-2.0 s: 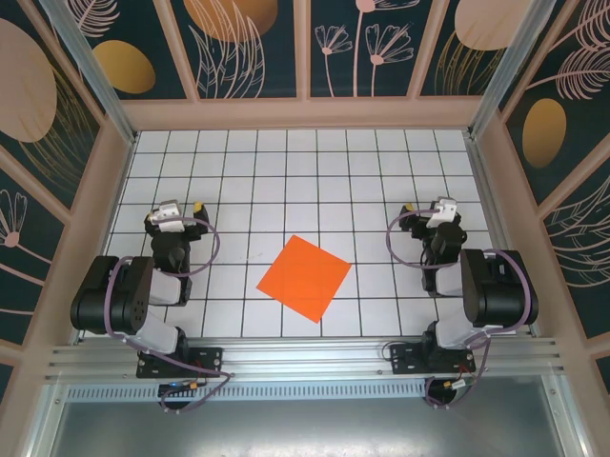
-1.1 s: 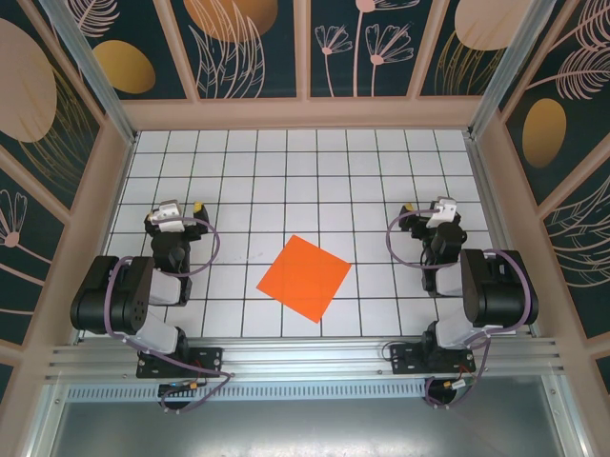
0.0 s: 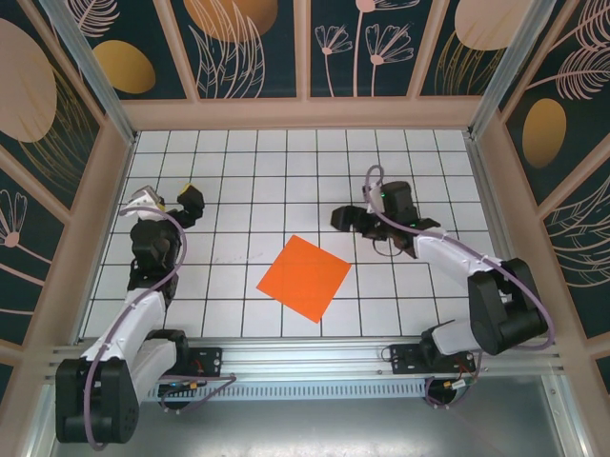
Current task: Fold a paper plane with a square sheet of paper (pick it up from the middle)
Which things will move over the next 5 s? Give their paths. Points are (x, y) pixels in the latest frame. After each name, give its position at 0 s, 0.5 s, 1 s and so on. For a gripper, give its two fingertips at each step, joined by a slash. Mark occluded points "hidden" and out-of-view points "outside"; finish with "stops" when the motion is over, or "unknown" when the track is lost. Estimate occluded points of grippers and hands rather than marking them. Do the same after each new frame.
orange square paper sheet: (304, 277) (304, 277) (310, 256) (311, 248) (310, 244) (321, 244) (330, 245) (330, 245) (330, 245) (328, 244) (324, 242)
robot's left gripper: (162, 198)/(189, 185) (196, 211)/(217, 199) (209, 210)/(230, 199) (218, 214)/(241, 204) (191, 210)/(218, 196) (206, 214)/(231, 202) (225, 218)/(248, 208) (230, 221)/(254, 212) stops
robot's right gripper: (333, 218)/(354, 224) (300, 271)/(324, 271) (309, 255)/(334, 257) (307, 228)/(332, 224) (270, 251)/(292, 247) (293, 264)/(315, 259) (305, 242)/(334, 240) (311, 237)/(341, 237) (312, 241)/(342, 238) (312, 241)/(339, 238) (312, 237)/(328, 236)

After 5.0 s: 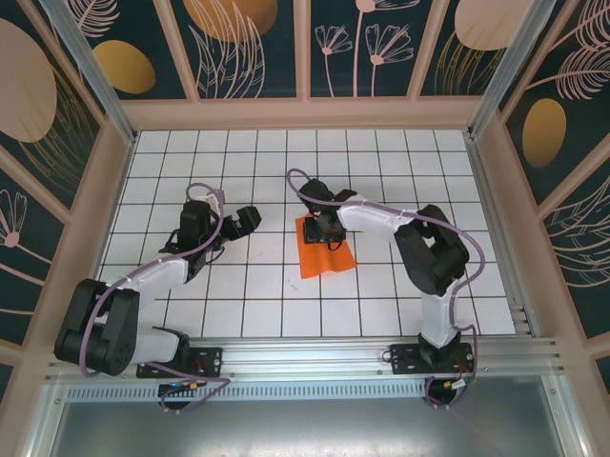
orange square paper sheet: (324, 242) (316, 231) (333, 245) (336, 246) stops
robot's left gripper: (235, 222)/(257, 213) (236, 222)/(258, 213) (249, 216)/(270, 208) (283, 218)/(303, 213) (305, 228)/(315, 224) (312, 228)/(320, 225) (314, 229)/(321, 227) (316, 229)/(322, 227) (319, 231)/(324, 230) (320, 231)/(324, 230) (314, 228)/(318, 226)
robot's right gripper: (312, 238)/(329, 236) (312, 224)/(325, 227) (332, 236)/(344, 243) (340, 237)/(356, 245) stops

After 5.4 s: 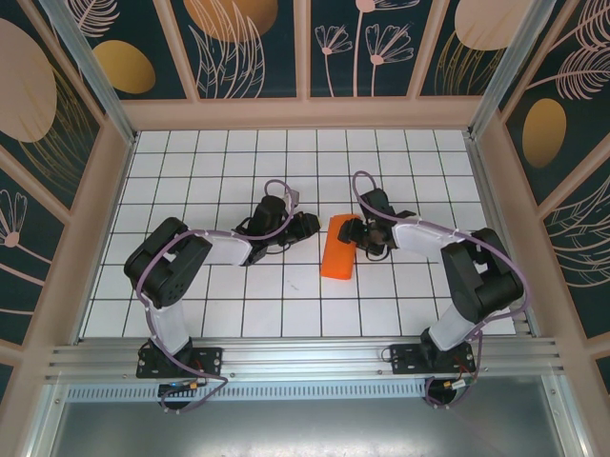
robot's left gripper: (317, 225)/(321, 223) (318, 224)/(322, 223) (322, 225)/(324, 224) (325, 232)/(325, 232) (332, 237)/(332, 237) stops
robot's right gripper: (344, 237)/(363, 245) (341, 238)/(360, 244) (342, 239)/(361, 245) (342, 240)/(361, 245) (342, 240)/(361, 245) (342, 239)/(361, 245) (343, 229)/(350, 233) (344, 249)/(348, 251) (345, 247)/(348, 249) (346, 261)/(349, 263) (343, 254)/(347, 256)

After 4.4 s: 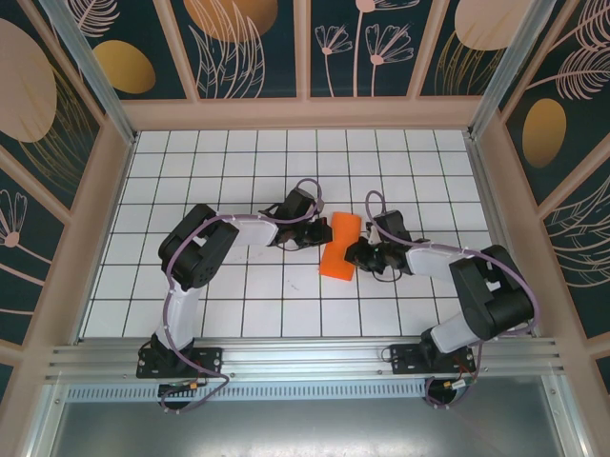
robot's right gripper: (345, 257)/(348, 259) (345, 256)/(349, 258) (343, 268)/(346, 270) (339, 269)/(343, 271) (343, 265)/(347, 267) (348, 256)/(352, 259) (349, 237)/(354, 239) (350, 246)/(355, 248) (351, 230)/(355, 233) (352, 234)/(356, 237) (353, 229)/(357, 232)

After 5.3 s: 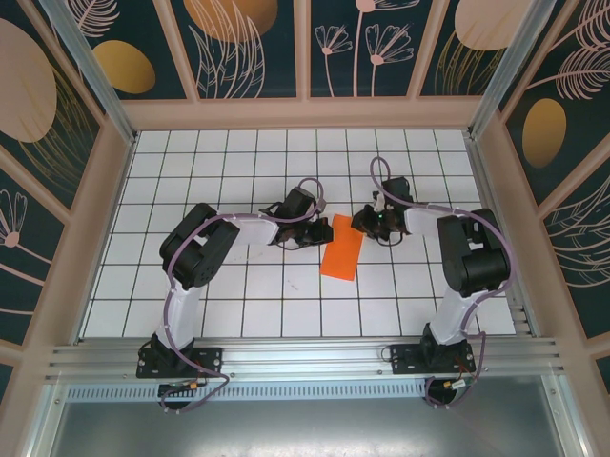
robot's right gripper: (353, 226)/(357, 229) (354, 222)/(358, 225) (356, 210)/(361, 214) (356, 218)/(361, 221) (355, 211)/(360, 214) (357, 218)/(361, 221) (356, 228)/(361, 231) (354, 232)/(359, 235) (349, 250)/(354, 253) (343, 267)/(348, 270) (342, 271)/(347, 274)

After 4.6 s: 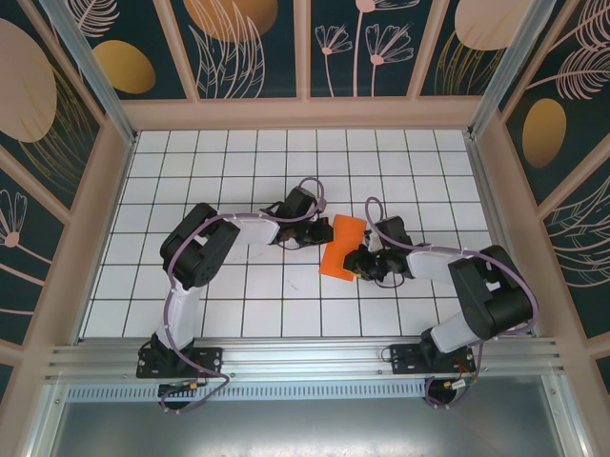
robot's right gripper: (343, 267)/(348, 270) (342, 274)/(347, 277) (349, 235)/(353, 238) (353, 236)/(357, 240) (358, 219)/(362, 222) (358, 216)/(363, 220) (364, 214)/(371, 219) (353, 246)/(360, 249) stops

